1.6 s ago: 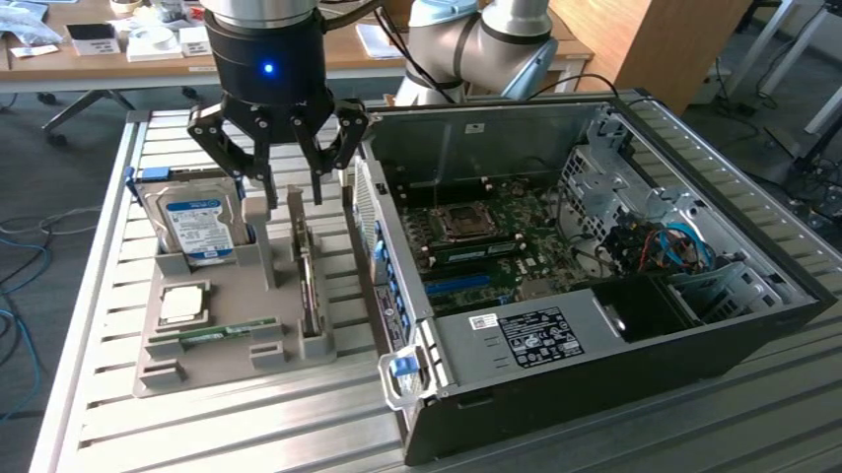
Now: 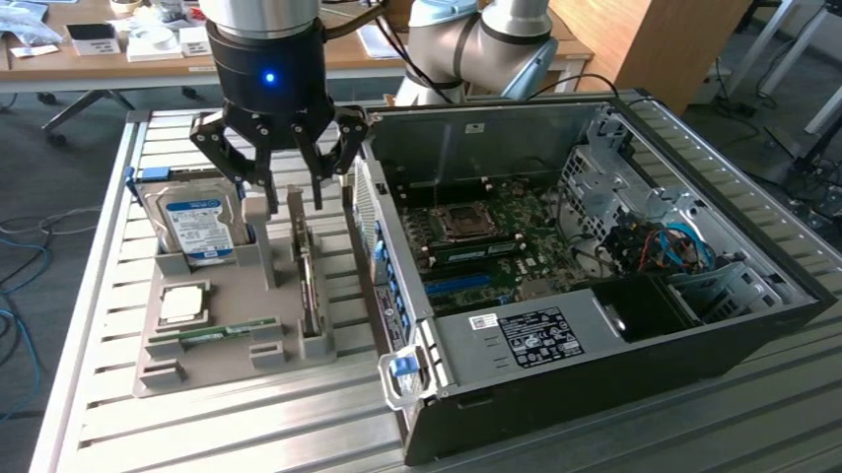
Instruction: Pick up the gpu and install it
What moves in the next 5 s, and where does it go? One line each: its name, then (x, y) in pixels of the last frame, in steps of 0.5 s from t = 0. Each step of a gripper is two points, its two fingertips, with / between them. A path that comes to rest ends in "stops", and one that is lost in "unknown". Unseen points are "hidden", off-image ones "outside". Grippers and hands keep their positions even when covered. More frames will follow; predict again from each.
gripper: (316, 207)/(276, 210) (316, 207)/(276, 211) (316, 207)/(276, 211) (317, 210)/(277, 214) (317, 213)/(277, 217) (317, 218)/(278, 222) (318, 223)/(279, 227) stops

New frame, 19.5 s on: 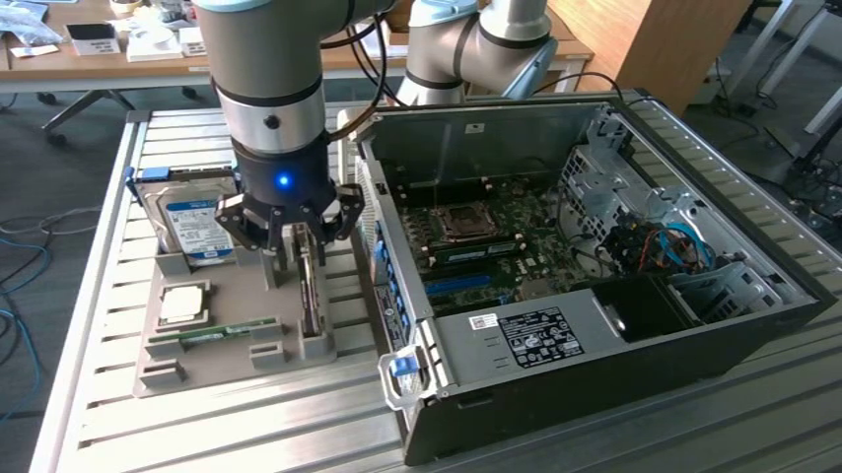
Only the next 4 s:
gripper: (321, 264)/(286, 268) (321, 264)/(286, 268) (322, 266)/(287, 270) (322, 267)/(287, 271) (322, 269)/(287, 273) (322, 272)/(288, 276) (322, 275)/(288, 279) stops

